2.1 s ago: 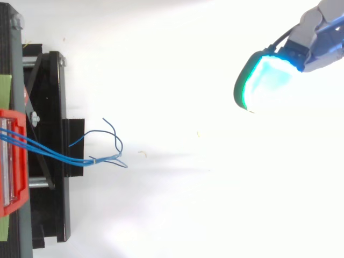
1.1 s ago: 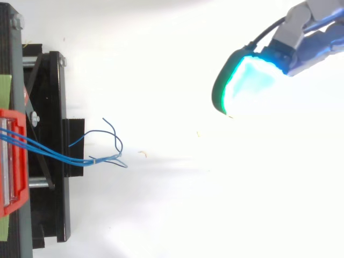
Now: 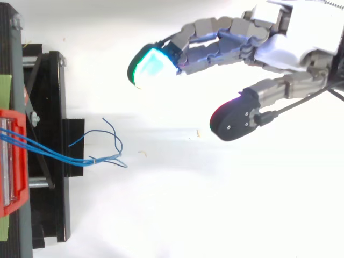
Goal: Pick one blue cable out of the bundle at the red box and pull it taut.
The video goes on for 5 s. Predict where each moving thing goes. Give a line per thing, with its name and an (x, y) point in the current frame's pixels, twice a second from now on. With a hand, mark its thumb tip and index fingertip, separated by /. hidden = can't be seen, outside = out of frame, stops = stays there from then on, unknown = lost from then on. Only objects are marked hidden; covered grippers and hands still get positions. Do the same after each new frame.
blue cable bundle: (70, 157) (69, 158) (68, 162) (70, 159) (75, 156) (73, 155) (71, 157) (70, 164) (69, 170) (68, 172) (68, 173)
robot hand: (213, 126)/(141, 84) (177, 167)/(113, 129) (116, 203)/(64, 178) (113, 195)/(73, 179) (111, 189)/(83, 178) (111, 174)/(85, 164) (116, 162)/(91, 152) (118, 178)/(89, 164) (117, 190)/(85, 174) (117, 192)/(82, 177) (117, 193)/(82, 178)

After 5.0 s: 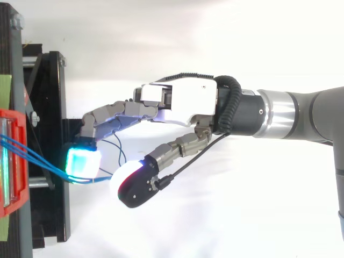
blue cable bundle: (68, 173) (68, 171) (67, 174) (65, 186) (66, 183) (65, 181) stops
robot hand: (117, 193)/(82, 178) (119, 189)/(84, 176) (118, 193)/(82, 180) (114, 210)/(75, 198) (114, 204)/(75, 193) (116, 200)/(75, 191) (116, 200)/(75, 192) (114, 205)/(71, 197) (109, 225)/(67, 212) (109, 214)/(69, 203) (109, 200)/(73, 192)

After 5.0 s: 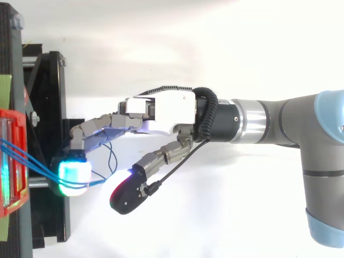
blue cable bundle: (65, 180) (66, 181) (67, 182) (67, 184) (66, 183) (67, 183) (67, 183) (76, 170) (81, 163) (83, 162) (85, 161)
robot hand: (109, 200)/(73, 192) (104, 197)/(80, 195) (101, 197)/(83, 198) (103, 205)/(76, 203) (96, 205)/(70, 204) (94, 205)/(72, 206) (92, 205)/(74, 207) (107, 191)/(96, 193) (116, 182)/(105, 183) (119, 184)/(105, 182) (121, 186)/(106, 181)

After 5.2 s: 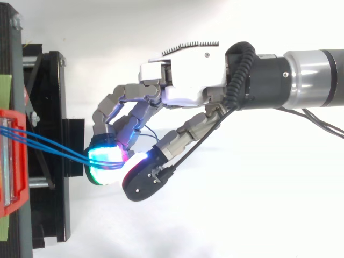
robot hand: (123, 187)/(106, 181) (130, 192)/(108, 180) (126, 189)/(110, 181) (126, 188)/(110, 180) (123, 184)/(110, 180) (121, 182)/(110, 181) (119, 185)/(110, 182) (125, 191)/(111, 183) (131, 197)/(113, 184) (123, 190)/(113, 184) (121, 188)/(113, 185)

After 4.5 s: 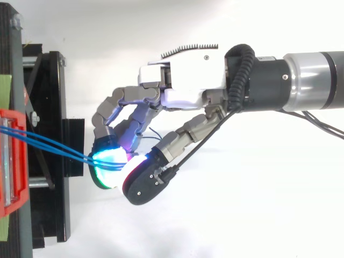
robot hand: (123, 190)/(113, 184) (121, 188)/(113, 185) (118, 187)/(113, 185) (123, 192)/(115, 185) (128, 198)/(116, 184) (130, 201)/(117, 184) (121, 193)/(116, 185) (125, 198)/(116, 185) (124, 195)/(116, 185) (111, 181)/(116, 185) (117, 191)/(115, 186)

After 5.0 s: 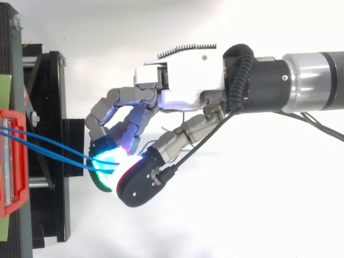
robot hand: (117, 191)/(115, 186) (126, 200)/(114, 187) (125, 199)/(113, 188) (117, 191)/(114, 188) (124, 197)/(114, 187) (137, 209)/(113, 187) (127, 199)/(110, 189) (113, 184)/(110, 190) (115, 188)/(109, 190) (124, 199)/(108, 190) (131, 207)/(108, 190)

